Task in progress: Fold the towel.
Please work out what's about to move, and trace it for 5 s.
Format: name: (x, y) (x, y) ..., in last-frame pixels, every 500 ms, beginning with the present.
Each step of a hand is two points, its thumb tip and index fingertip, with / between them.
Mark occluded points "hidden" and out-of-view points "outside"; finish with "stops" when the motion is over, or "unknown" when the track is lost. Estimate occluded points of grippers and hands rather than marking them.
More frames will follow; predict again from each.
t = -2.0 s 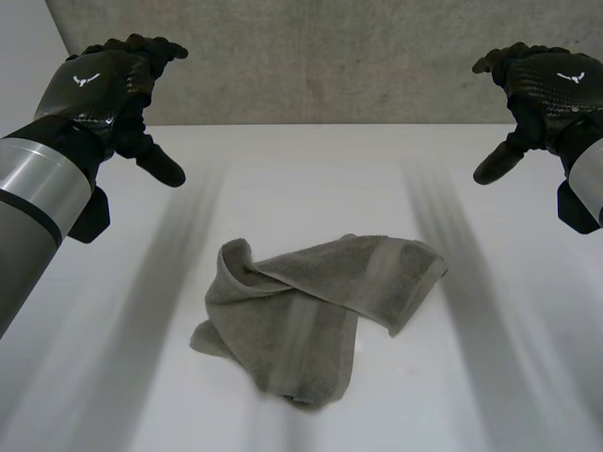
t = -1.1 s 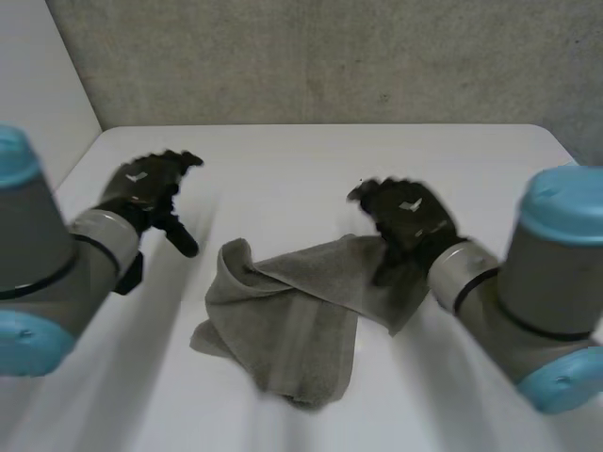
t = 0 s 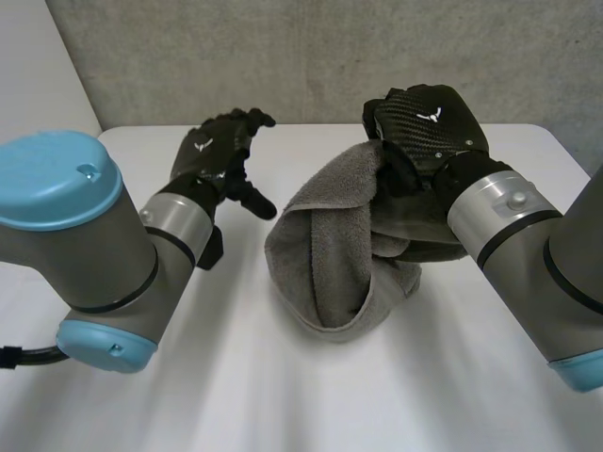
grey towel: (356, 237) (369, 245) (368, 215) (337, 119) (350, 242) (357, 266) (362, 265) (361, 263) (358, 262) (356, 262) (365, 259)
left robot hand: (271, 214)/(272, 123) (281, 286)/(284, 197) (289, 240)/(290, 173) (217, 96)/(217, 50) (236, 202)/(252, 173) (282, 253)/(300, 223) (267, 212)/(280, 188) (266, 219)/(279, 195) (264, 225)/(278, 201) (263, 230)/(276, 205) (262, 240)/(276, 211)
right robot hand: (388, 155)/(371, 134) (408, 169)/(397, 153) (422, 148)/(410, 126) (433, 73)/(423, 40) (405, 224)/(382, 186) (444, 284)/(410, 218) (453, 295)/(415, 239) (435, 299)/(409, 259) (443, 294)/(418, 252) (460, 283)/(430, 232) (465, 263)/(437, 223)

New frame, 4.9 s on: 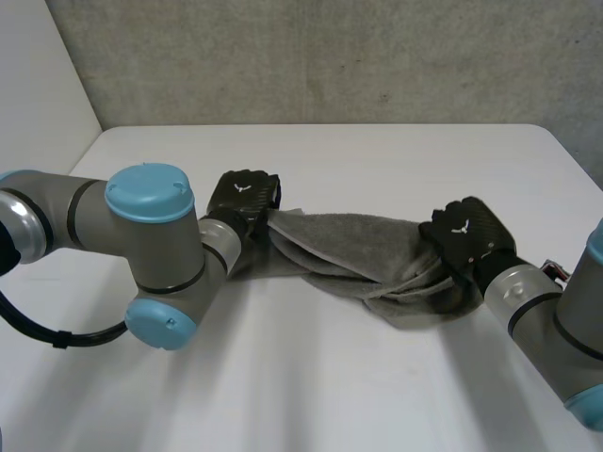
grey towel: (356, 262) (400, 250) (402, 259) (406, 251) (431, 231) (440, 234) (450, 200) (407, 222) (316, 226) (290, 95) (300, 249)
left robot hand: (262, 234)/(276, 208) (261, 265)/(275, 227) (249, 261)/(265, 236) (241, 227)/(254, 206) (214, 178)/(230, 133) (299, 275)/(324, 211) (329, 284)/(349, 246) (249, 223)/(265, 195) (209, 215)/(225, 186) outside (195, 241)/(210, 209)
right robot hand: (454, 278)/(424, 232) (503, 214)/(486, 192) (500, 223)/(485, 196) (504, 200)/(492, 175) (500, 154)/(490, 124) (498, 159)/(483, 128) (513, 107)/(508, 70) (510, 139)/(490, 109) (446, 201)/(426, 180) (424, 110)/(415, 76) (425, 263)/(402, 223)

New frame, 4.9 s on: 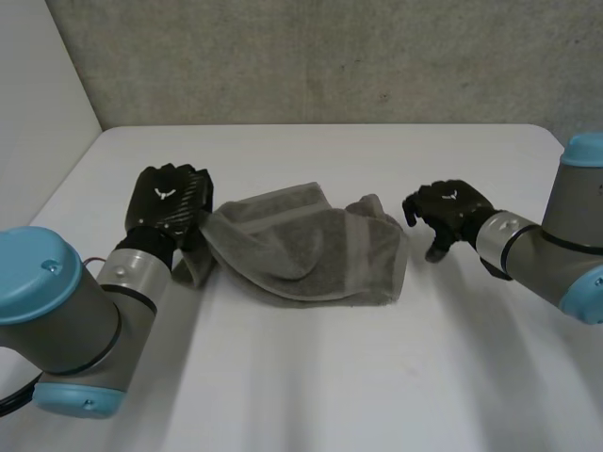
grey towel: (300, 249) (300, 249) (294, 247) (325, 165) (309, 235) (303, 153) (305, 171) (310, 214) (311, 218) (313, 225) (315, 239)
left robot hand: (193, 245)/(207, 213) (203, 231)/(218, 198) (200, 224)/(216, 188) (155, 141)/(172, 92) (193, 171)/(209, 139) (170, 171)/(186, 139) (164, 214)/(183, 178) (164, 267)/(184, 226) (148, 256)/(167, 213) (145, 240)/(163, 197) (155, 232)/(171, 188)
right robot hand: (432, 257)/(411, 222) (403, 282)/(376, 224) (369, 281)/(349, 249) (485, 55)/(468, 19) (433, 139)/(410, 108) (438, 133)/(418, 93) (456, 179)/(439, 144) (476, 238)/(463, 212) (486, 241)/(472, 215) (484, 231)/(467, 196) (477, 222)/(455, 173)

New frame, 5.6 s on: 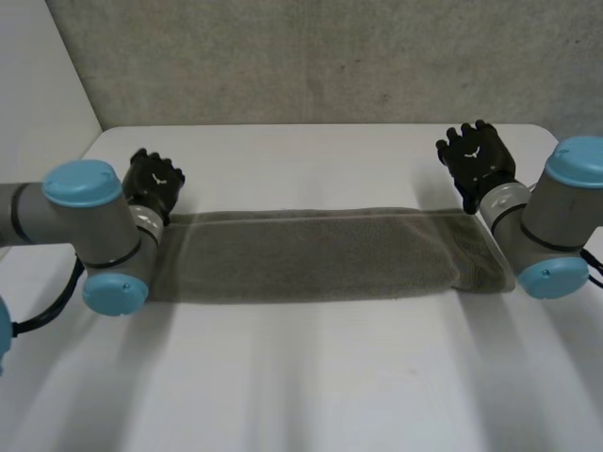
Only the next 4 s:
grey towel: (318, 256) (318, 256) (337, 258) (382, 263) (373, 264) (350, 265) (328, 266) (297, 269) (288, 270)
left robot hand: (166, 222)/(181, 178) (162, 250)/(181, 187) (159, 263)/(180, 188) (156, 256)/(177, 178) (184, 260)/(207, 183) (220, 268)/(245, 191) (256, 275)/(284, 199) (211, 224)/(224, 133) (241, 256)/(251, 173)
right robot hand: (469, 210)/(441, 146) (484, 261)/(461, 210) (509, 269)/(490, 226) (548, 211)/(532, 173) (516, 220)/(499, 181) (466, 246)/(448, 204) (416, 271)/(398, 228) (333, 242)/(298, 157) (320, 271)/(291, 189)

